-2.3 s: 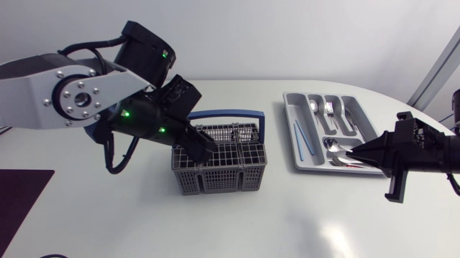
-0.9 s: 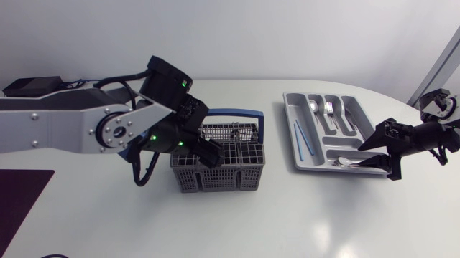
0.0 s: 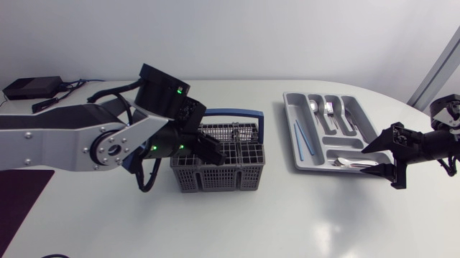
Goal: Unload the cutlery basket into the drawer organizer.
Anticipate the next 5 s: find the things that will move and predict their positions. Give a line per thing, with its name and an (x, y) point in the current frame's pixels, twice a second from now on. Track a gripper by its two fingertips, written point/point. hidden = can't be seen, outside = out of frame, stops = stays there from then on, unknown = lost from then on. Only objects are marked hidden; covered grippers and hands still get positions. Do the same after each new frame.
pale green spoon: hidden hidden hidden (203, 138) (200, 136) (199, 133) (197, 132) (207, 139) (237, 150) (252, 162) (257, 168)
robot's left gripper: (202, 141)/(221, 152) (203, 147)/(219, 156) (207, 150)/(213, 153) (207, 149)/(209, 151) (205, 143)/(207, 144) (200, 132)/(202, 133) (192, 127)/(194, 129) (207, 137)/(209, 140) (235, 154)/(237, 157) (253, 171)/(254, 175) (255, 168)/(256, 172)
robot's right gripper: (359, 174)/(361, 154) (358, 175)/(359, 156) (359, 175)/(361, 155) (359, 175)/(361, 155) (359, 175)/(361, 155) (359, 173)/(361, 151) (346, 168)/(350, 137) (317, 171)/(323, 129) (275, 186)/(279, 147) (253, 185)/(255, 162) (252, 177)/(252, 170)

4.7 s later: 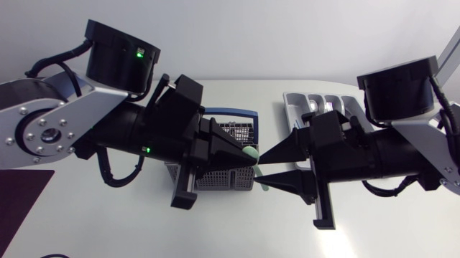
pale green spoon: (256, 167) (257, 169) (287, 164) (324, 156) (354, 151) (354, 155) (353, 162) (354, 163) (354, 163) hidden hidden
robot's left gripper: (255, 169)/(255, 173) (255, 169)/(256, 173) (246, 134)/(256, 167) (197, 103)/(219, 127) (182, 103)/(206, 124) (180, 108)/(204, 129) (173, 107)/(197, 127) (162, 111)/(187, 131) (136, 125)/(163, 142) (144, 147)/(168, 162) (152, 148)/(175, 164)
robot's right gripper: (252, 182)/(254, 164) (252, 175)/(252, 173) (268, 183)/(268, 183) (331, 160)/(331, 160) (350, 156)/(350, 156) (356, 156)/(356, 156) (356, 166)/(358, 154) (356, 168)/(363, 142) (326, 158)/(340, 129) (275, 157)/(290, 133) (266, 158)/(281, 136)

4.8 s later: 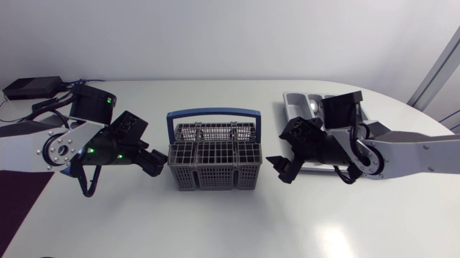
robot's left gripper: (149, 151)/(172, 166) (151, 145)/(174, 161) (168, 141)/(172, 144) (180, 153)/(181, 153) (181, 151)/(181, 152) (153, 119)/(157, 121) (110, 110)/(138, 123) (85, 113)/(119, 124) (65, 120)/(105, 131) (59, 134)/(99, 141) (57, 150)/(98, 154)
robot's right gripper: (266, 161)/(281, 138) (267, 154)/(283, 133) (266, 142)/(269, 138) (255, 147)/(255, 147) (256, 137)/(256, 137) (282, 126)/(286, 122) (326, 126)/(359, 107) (368, 129)/(412, 116) (387, 136)/(439, 127) (390, 142)/(441, 138) (372, 152)/(418, 150)

